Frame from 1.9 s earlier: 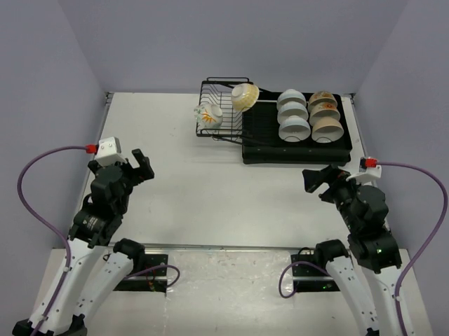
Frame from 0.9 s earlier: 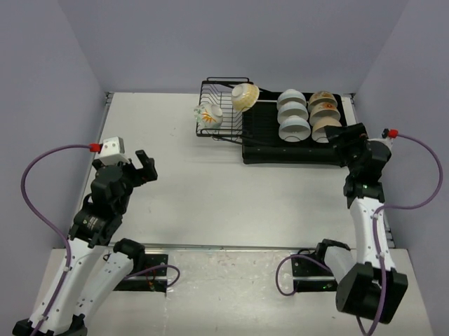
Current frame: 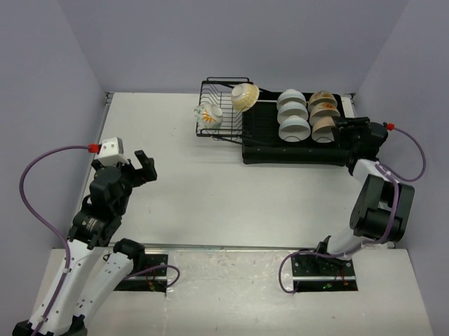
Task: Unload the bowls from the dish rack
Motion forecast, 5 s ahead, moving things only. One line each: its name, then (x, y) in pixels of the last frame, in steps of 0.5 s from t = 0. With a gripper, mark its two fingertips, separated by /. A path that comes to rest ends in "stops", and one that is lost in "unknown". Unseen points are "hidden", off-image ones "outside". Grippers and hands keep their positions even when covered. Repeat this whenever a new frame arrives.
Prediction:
plain beige bowl: (327, 129) (327, 129) (328, 130) (328, 129) (327, 123) (331, 104) (278, 121) (271, 190) (270, 201) stops
robot's right gripper: (334, 117)/(333, 128) (331, 117)/(330, 123) (329, 122)/(329, 123) (330, 124)/(330, 125) (331, 114)/(331, 115) (335, 99)/(334, 100) (262, 106)/(264, 106) (255, 202)/(257, 201) (250, 210)/(261, 204) (255, 163)/(281, 160) (326, 106)/(330, 127)

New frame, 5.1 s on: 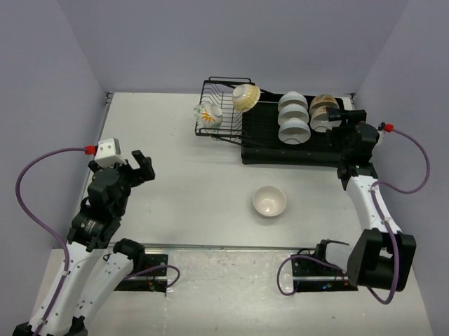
robot's right gripper: (327, 108)/(327, 129) (328, 110)/(325, 128) (326, 111)/(325, 121) (327, 109)/(326, 112) (328, 110)/(327, 111) (329, 108)/(329, 108) (330, 110)/(329, 110) (330, 108)/(329, 108) stops

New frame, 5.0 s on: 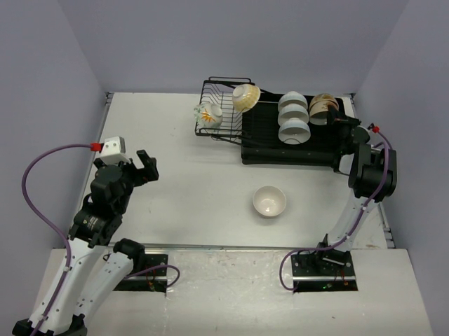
beige bowl with orange flowers: (324, 113) (324, 113) (324, 110) (323, 106) (323, 96) (308, 108) (292, 158) (280, 187) (275, 193) (273, 197) (272, 198)
robot's right gripper: (328, 106)/(328, 106) (328, 106)/(328, 106) (329, 103)/(328, 104) (329, 100)/(329, 100) (331, 89)/(331, 90) (297, 99)/(297, 99) (274, 172)/(274, 172) (267, 197)/(267, 197) (264, 201)/(265, 201) (261, 207)/(262, 206) (260, 206)/(261, 206)

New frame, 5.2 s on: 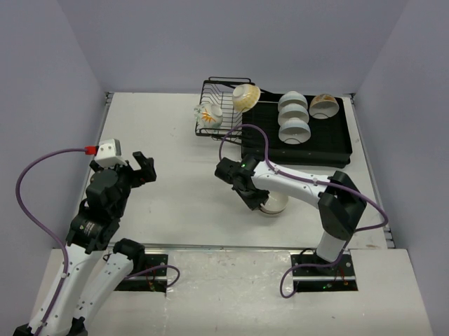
beige patterned bowl: (324, 106) (324, 106) (324, 106) (324, 106) (324, 106) (324, 106) (324, 105) (325, 102) (325, 99) (326, 95) (330, 90)
robot's left gripper: (124, 163)/(151, 158) (124, 163)/(151, 158) (123, 163)/(150, 158) (124, 163)/(152, 158) (123, 163)/(150, 158) (109, 166)/(136, 156) (110, 166)/(137, 156) (113, 166)/(139, 156) stops
robot's right gripper: (259, 207)/(264, 204) (257, 206)/(268, 197) (290, 116)/(310, 124) (331, 100)/(329, 121) (334, 88)/(330, 107) (329, 93)/(327, 102) (325, 95)/(325, 96) (329, 93)/(328, 94) (328, 89)/(328, 90) (330, 89)/(329, 90) (333, 80)/(332, 81)

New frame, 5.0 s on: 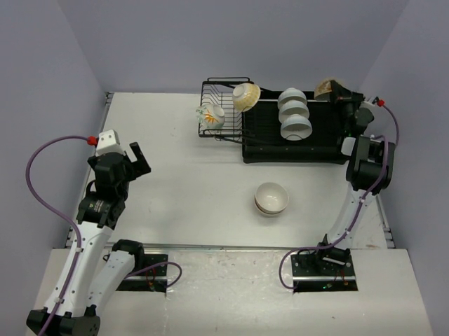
beige patterned bowl: (330, 90) (328, 90) (328, 111) (304, 128) (279, 186) (276, 193) (274, 196) stops
robot's left gripper: (116, 165)/(142, 157) (115, 165)/(142, 156) (115, 165)/(142, 156) (115, 164)/(142, 156) (115, 165)/(142, 156) (116, 165)/(143, 157) (117, 164)/(144, 157) (117, 164)/(144, 157) (116, 165)/(143, 157) (111, 167)/(138, 157) (104, 173)/(131, 160)
robot's right gripper: (332, 82)/(331, 83) (330, 83)/(329, 84) (322, 109)/(322, 109) (286, 128)/(287, 128) (266, 195)/(268, 195) (262, 202)/(263, 202) (262, 205)/(266, 202) (258, 205)/(272, 196) (253, 198)/(270, 187) (301, 120)/(310, 137) (299, 116)/(296, 134)

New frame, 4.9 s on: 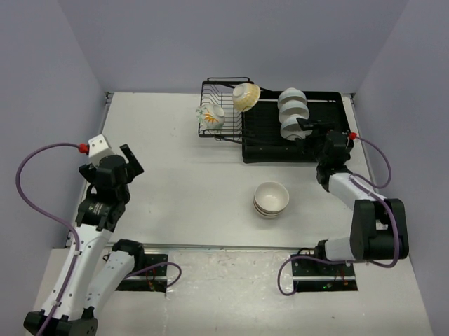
white bowl: (296, 127) (296, 127) (296, 127) (296, 126) (295, 123) (295, 122) (296, 108) (270, 97) (221, 146) (223, 196) (224, 199)
robot's left gripper: (104, 173)/(130, 159) (105, 173)/(131, 160) (106, 172)/(132, 159) (107, 171)/(133, 159) (107, 170)/(134, 158) (108, 170)/(134, 158) (108, 169)/(135, 158) (106, 170)/(132, 158) (98, 164)/(124, 148) (96, 174)/(122, 158) (98, 174)/(123, 159)
robot's right gripper: (298, 119)/(296, 137) (297, 112)/(294, 125) (296, 115)/(296, 116) (298, 115)/(297, 116) (298, 112)/(297, 114) (296, 113)/(295, 114) (300, 99)/(300, 100) (261, 87)/(262, 88) (201, 171)/(203, 170) (214, 208)/(215, 207) (212, 214)/(214, 212)

